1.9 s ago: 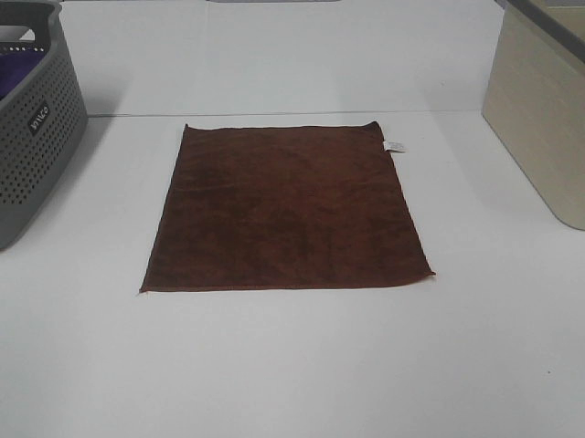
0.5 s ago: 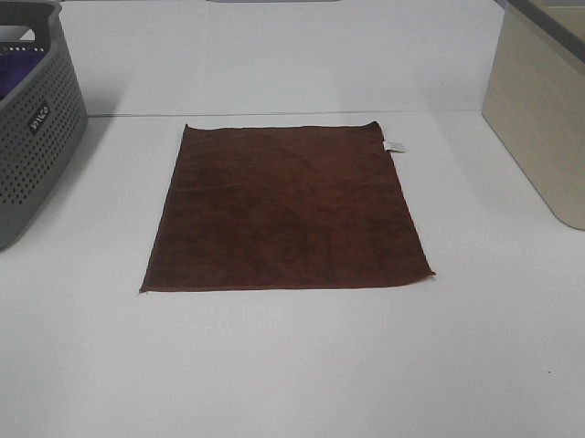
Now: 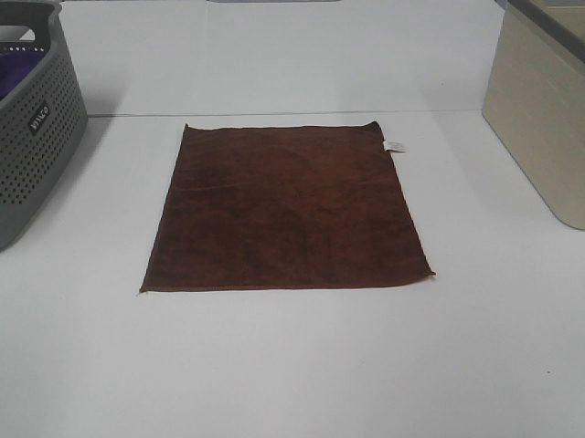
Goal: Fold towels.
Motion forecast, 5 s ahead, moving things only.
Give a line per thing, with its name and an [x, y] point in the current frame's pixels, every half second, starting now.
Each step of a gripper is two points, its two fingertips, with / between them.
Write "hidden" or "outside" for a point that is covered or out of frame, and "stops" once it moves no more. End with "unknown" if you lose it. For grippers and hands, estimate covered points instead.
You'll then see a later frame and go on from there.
left gripper: outside outside outside outside outside outside outside [100, 168]/[30, 185] [133, 223]/[70, 247] [138, 232]/[85, 260] [157, 241]/[119, 263]
right gripper: outside outside outside outside outside outside outside [495, 127]/[553, 149] [435, 179]/[486, 206] [430, 205]/[469, 232] [410, 224]/[441, 245]

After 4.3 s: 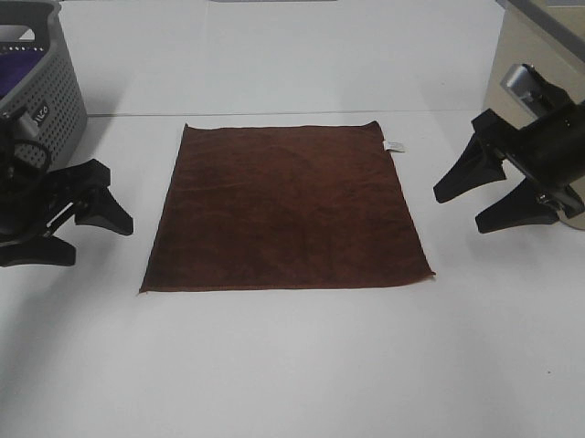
brown towel: [286, 209] [285, 208] [284, 208] [282, 208] [282, 227] [282, 232] [283, 217] [286, 197] stops
left gripper: [132, 229]/[74, 259] [151, 238]/[108, 262] [170, 248]/[142, 265] [187, 259]/[173, 270] [164, 291]/[155, 300] [156, 279]/[149, 286] [166, 217]/[160, 223] [185, 170]/[180, 175] [200, 170]/[183, 181] [208, 168]/[160, 191] [195, 183]/[144, 205]
right gripper: [437, 198]/[479, 228] [417, 218]/[450, 241] [396, 237]/[422, 253] [379, 257]/[396, 266] [400, 285]/[411, 293] [410, 271]/[417, 279] [401, 204]/[407, 211] [383, 144]/[389, 149] [374, 162]/[391, 173] [369, 161]/[420, 183] [385, 163]/[442, 183]

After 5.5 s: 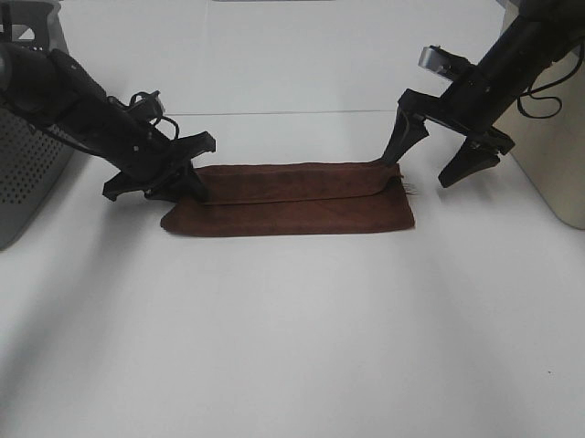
brown towel: [289, 200] [227, 187] [259, 191] [271, 193] [273, 193] [276, 193] stops
left gripper: [207, 194]/[198, 199] [150, 150]/[144, 154] [238, 145]/[233, 148] [252, 123]/[236, 132] [234, 93]/[204, 110] [218, 67]/[174, 90] [212, 77]/[167, 97] [203, 64]/[155, 82] [192, 40]/[143, 57] outside outside
right gripper: [385, 164]/[442, 184] [386, 164]/[442, 184] [386, 164]/[442, 184] [349, 151]/[402, 175] [298, 133]/[348, 163] [250, 120]/[297, 155] [260, 159]/[302, 193] [303, 135]/[342, 171] [352, 81]/[403, 111] [452, 45]/[524, 66] outside

